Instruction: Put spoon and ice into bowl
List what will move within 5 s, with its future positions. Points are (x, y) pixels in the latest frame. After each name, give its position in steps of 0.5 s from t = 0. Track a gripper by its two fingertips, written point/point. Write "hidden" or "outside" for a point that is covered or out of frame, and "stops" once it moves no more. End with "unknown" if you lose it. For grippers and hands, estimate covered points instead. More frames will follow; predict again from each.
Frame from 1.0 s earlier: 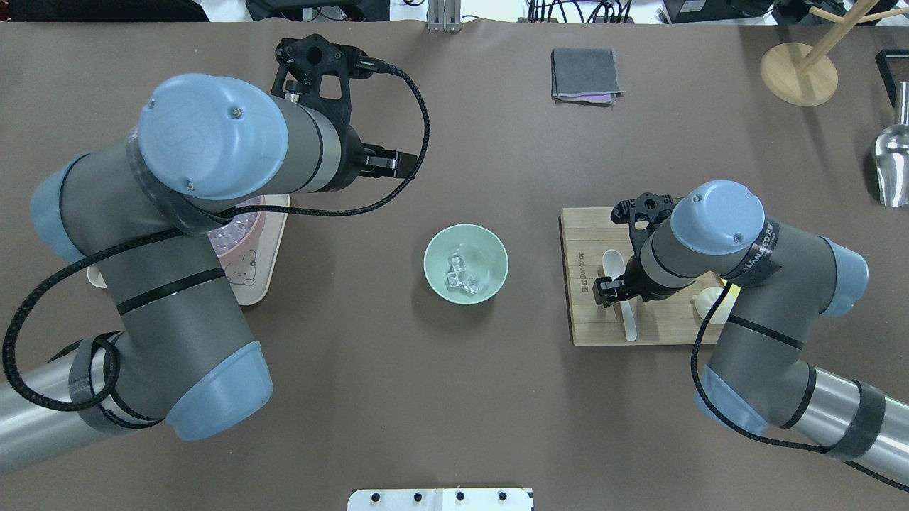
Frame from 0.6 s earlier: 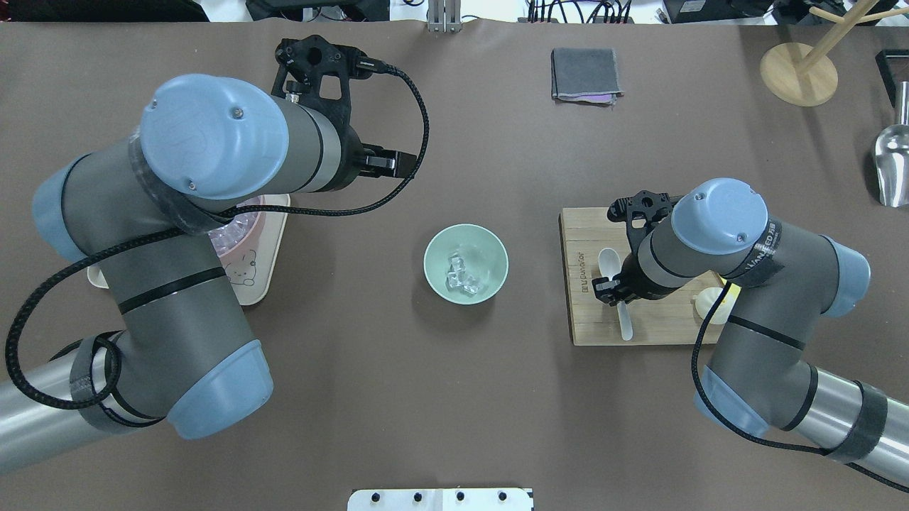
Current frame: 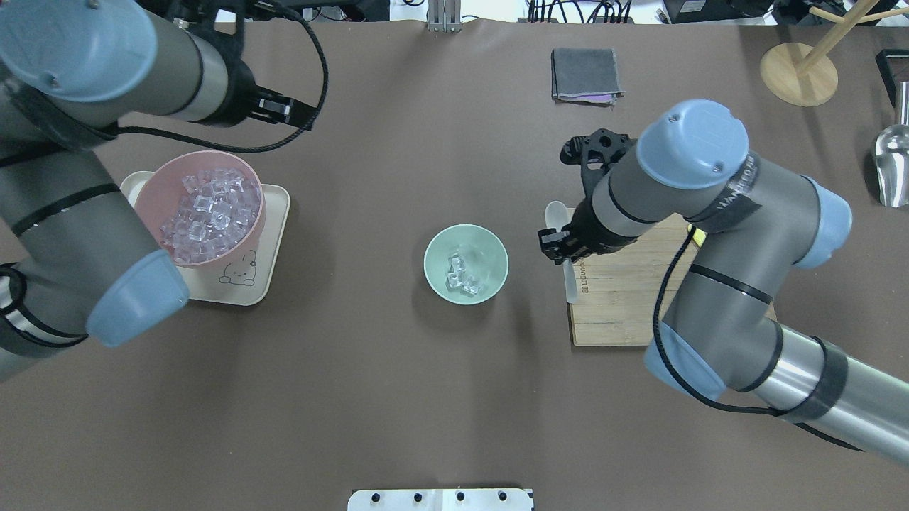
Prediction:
white ceramic spoon: (562, 246) (496, 259) (478, 268) (468, 275) stops
robot's left gripper: (240, 99)/(304, 119) (135, 59)/(201, 83) (120, 55)/(187, 79) (115, 64)/(180, 87) (86, 90)/(150, 110) outside/(6, 129) outside outside outside outside outside
robot's right gripper: (558, 261)/(569, 260) (491, 267)/(501, 266) (462, 279)/(477, 277) (448, 239)/(505, 233) (633, 139)/(688, 129) (817, 140)/(870, 126) outside outside outside outside outside

